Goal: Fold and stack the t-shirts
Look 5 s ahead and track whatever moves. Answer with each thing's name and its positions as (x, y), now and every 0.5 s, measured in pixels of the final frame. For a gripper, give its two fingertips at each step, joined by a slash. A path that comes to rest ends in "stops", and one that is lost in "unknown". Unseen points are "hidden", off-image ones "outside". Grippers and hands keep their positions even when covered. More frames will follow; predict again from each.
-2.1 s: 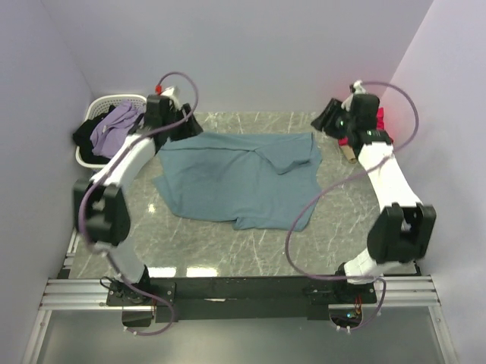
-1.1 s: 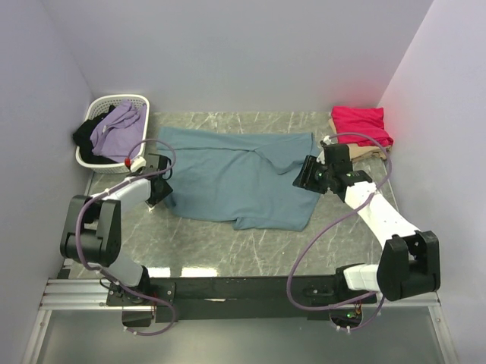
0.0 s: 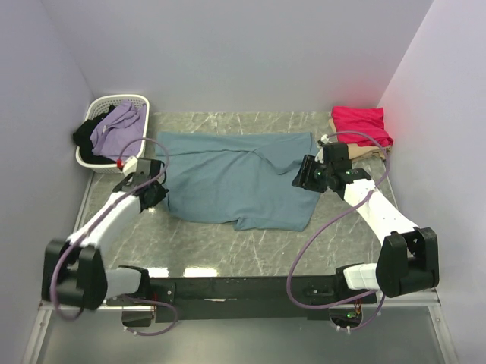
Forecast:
robot's left gripper: (159, 197)/(159, 197) (156, 213)/(156, 213) (146, 205)/(167, 187) (174, 179)/(195, 167) (174, 174)/(196, 165) (166, 173)/(187, 164) (167, 170)/(188, 162) (182, 169)/(205, 160) (181, 187)/(204, 178) (178, 188)/(202, 179) (166, 205)/(190, 193)
robot's right gripper: (292, 183)/(303, 186) (290, 186)/(300, 188) (292, 189)/(303, 192) (285, 204)/(295, 207) (290, 214)/(297, 217) (313, 215)/(327, 221) (314, 209)/(329, 216) (301, 224)/(315, 234) (299, 231)/(299, 231) (299, 207)/(299, 207) (316, 202)/(316, 202)

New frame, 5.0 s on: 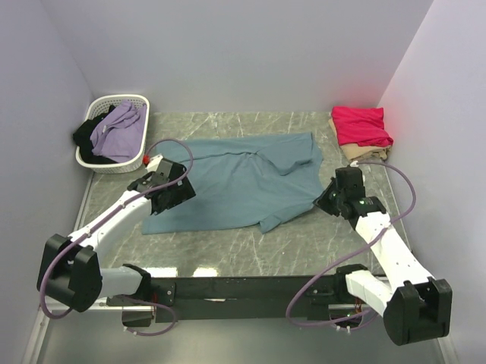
blue-gray t-shirt: (234, 183) (234, 184) (234, 184) (234, 184) (234, 184) (234, 183) (235, 182) (236, 180) (236, 176) (236, 173) (236, 171)
robot's left gripper: (165, 206)/(189, 194) (162, 230)/(184, 214) (162, 244)/(178, 226) (161, 243)/(174, 226) (160, 233)/(165, 227) (163, 227)/(163, 227) (166, 216)/(166, 216) (168, 209)/(168, 209) (162, 195)/(162, 195) (163, 183)/(163, 183) (165, 184)/(165, 184)
robot's right gripper: (316, 203)/(316, 203) (315, 211)/(315, 211) (312, 212)/(312, 212) (311, 212)/(311, 212) (311, 211)/(311, 211) (311, 208)/(311, 208) (310, 199)/(310, 199) (309, 187)/(309, 187) (309, 181)/(309, 181) (308, 168)/(308, 168) (304, 168)/(305, 169)

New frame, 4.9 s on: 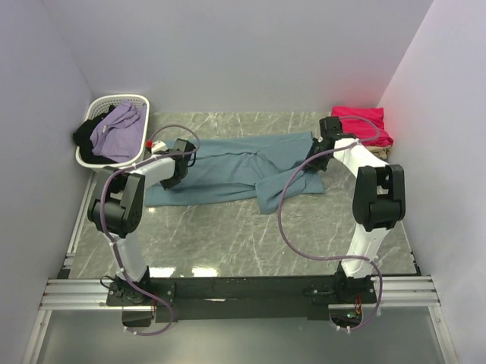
robot's left gripper: (165, 185)/(165, 185) (160, 176)/(167, 172) (165, 175)/(173, 170) (171, 178)/(178, 174) (171, 181)/(178, 177) (173, 183)/(180, 180) (177, 186)/(184, 183) stops
robot's right gripper: (305, 170)/(305, 170) (304, 159)/(313, 163) (279, 193)/(289, 196) (271, 199)/(281, 202) (275, 202)/(275, 202) (265, 168)/(265, 168) (259, 152)/(263, 153) (279, 149)/(287, 152) (275, 186)/(283, 190) (270, 172)/(279, 176) (271, 163)/(271, 163)

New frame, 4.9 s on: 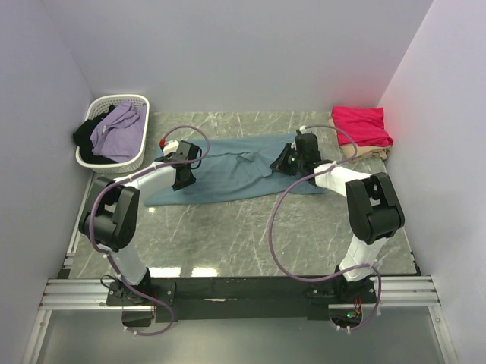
blue-gray t-shirt: (235, 168) (235, 168) (235, 168) (235, 168) (235, 168) (235, 168) (235, 168) (236, 168) (237, 168) (244, 171) (245, 171)
robot's left gripper: (179, 186)/(187, 182) (180, 186)/(187, 183) (179, 186)/(187, 183) (179, 186)/(186, 183) (178, 186)/(186, 183) (176, 184)/(184, 181) (167, 186)/(175, 183) (164, 188)/(172, 185) (163, 188)/(171, 185) (154, 190)/(162, 187) (167, 164)/(176, 160)
robot's right gripper: (271, 166)/(271, 166) (266, 136)/(266, 136) (279, 149)/(279, 149) (270, 132)/(272, 133) (284, 137)/(288, 140) (305, 153)/(313, 157) (316, 171)/(328, 176) (312, 173)/(324, 178) (317, 183)/(317, 183) (333, 190)/(334, 190) (317, 169)/(328, 174)

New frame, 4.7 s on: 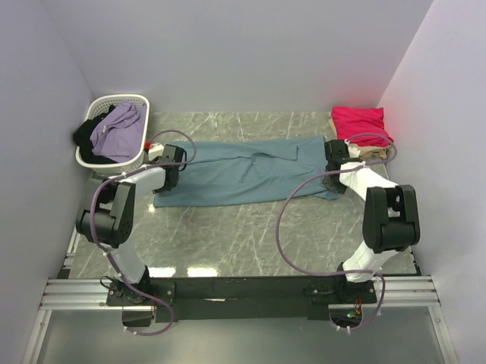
blue-gray t-shirt: (245, 171) (245, 171) (245, 171) (243, 167) (244, 181) (243, 206) (241, 216) (238, 217) (239, 217) (240, 215) (242, 210)
robot's left gripper: (155, 189)/(163, 186) (176, 156)/(188, 152) (181, 171)/(196, 166) (183, 186)/(197, 180) (216, 215)/(231, 212) (234, 261)/(251, 264) (211, 184)/(239, 181) (207, 151)/(230, 149) (211, 146)/(231, 143) (227, 142)/(236, 140) (222, 140)/(222, 140)
robot's right gripper: (329, 187)/(338, 191) (304, 169)/(313, 173) (296, 173)/(303, 177) (291, 163)/(298, 166) (271, 148)/(280, 152) (260, 143)/(270, 147) (280, 128)/(292, 131) (285, 164)/(297, 169) (281, 160)/(292, 165) (277, 148)/(283, 152) (272, 139)/(273, 140)

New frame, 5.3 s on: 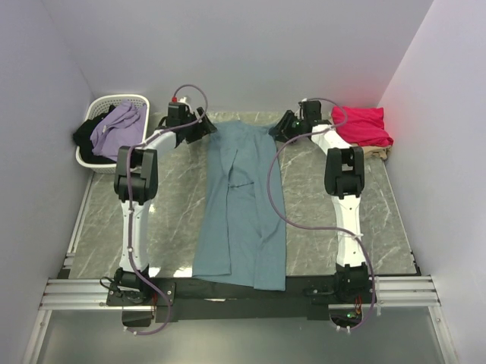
robot's left gripper: (203, 138)/(217, 130) (208, 135)/(225, 130) (217, 158)/(236, 158) (208, 162)/(227, 164) (213, 163)/(232, 165) (219, 160)/(238, 162) (218, 166)/(237, 169) (217, 167)/(230, 169) (222, 163)/(222, 163) (206, 171)/(210, 170) (198, 171)/(221, 164)
robot's right gripper: (269, 134)/(275, 139) (275, 140)/(282, 144) (269, 161)/(277, 165) (269, 161)/(277, 165) (267, 163)/(274, 166) (266, 163)/(274, 167) (266, 163)/(274, 167) (266, 164)/(274, 168) (266, 165)/(273, 168) (266, 167)/(273, 171) (266, 170)/(274, 173)

